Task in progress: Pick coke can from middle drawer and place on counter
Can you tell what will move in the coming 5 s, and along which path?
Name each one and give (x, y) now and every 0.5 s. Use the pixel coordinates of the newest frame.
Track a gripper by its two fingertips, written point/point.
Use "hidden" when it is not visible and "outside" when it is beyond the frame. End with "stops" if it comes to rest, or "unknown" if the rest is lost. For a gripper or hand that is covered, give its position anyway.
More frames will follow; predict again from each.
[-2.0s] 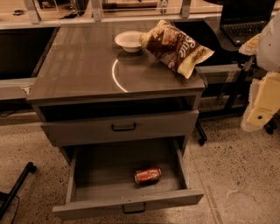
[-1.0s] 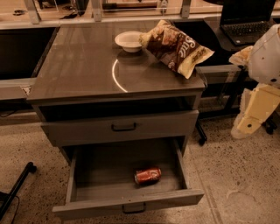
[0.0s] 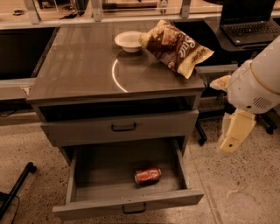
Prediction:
robot gripper with yellow fingers: (211, 85)/(223, 152) (196, 106)/(207, 167) (192, 112)/(203, 172) (186, 120)/(197, 179) (179, 131)/(189, 186) (175, 138)/(183, 189) (173, 140)/(181, 190) (169, 143)/(177, 191) (166, 145)/(173, 192) (164, 146)/(169, 191) (162, 146)/(167, 189)

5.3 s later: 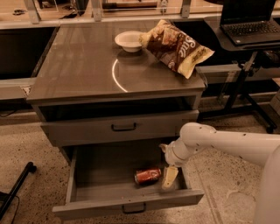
red coke can: (148, 175) (148, 175) (148, 175) (148, 175) (148, 175) (148, 175) (147, 174) (147, 172) (150, 171) (153, 170) (154, 170)
robot gripper with yellow fingers: (160, 146)/(165, 188) (157, 146)/(163, 187) (154, 146)/(161, 187) (151, 147)/(158, 187) (147, 148)/(156, 187) (145, 150)/(153, 188) (144, 157)/(149, 184) (144, 162)/(147, 180) (147, 161)/(151, 180) (150, 160)/(156, 179) (151, 160)/(157, 179)

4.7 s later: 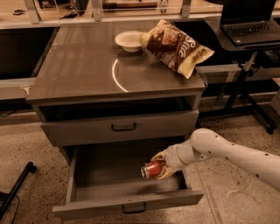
red coke can: (154, 169) (154, 170) (154, 167) (153, 161) (153, 151) (152, 146) (149, 130) (148, 108) (148, 100) (146, 88) (145, 77)
robot gripper with yellow fingers: (152, 160)/(157, 179) (152, 160)/(157, 179) (150, 157)/(157, 177) (149, 151)/(157, 171) (148, 140)/(157, 161) (147, 135)/(157, 156) (144, 120)/(154, 141) (142, 98)/(151, 119) (143, 89)/(150, 111) (142, 77)/(150, 100) (140, 64)/(149, 88)

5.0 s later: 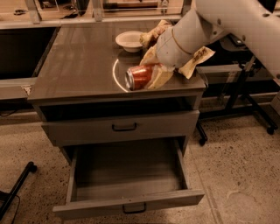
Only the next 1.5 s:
red coke can: (145, 77) (142, 66) (143, 63) (142, 61)
robot gripper with yellow fingers: (140, 64)/(149, 88) (139, 54)/(143, 78) (141, 52)/(141, 74) (142, 50)/(139, 71)

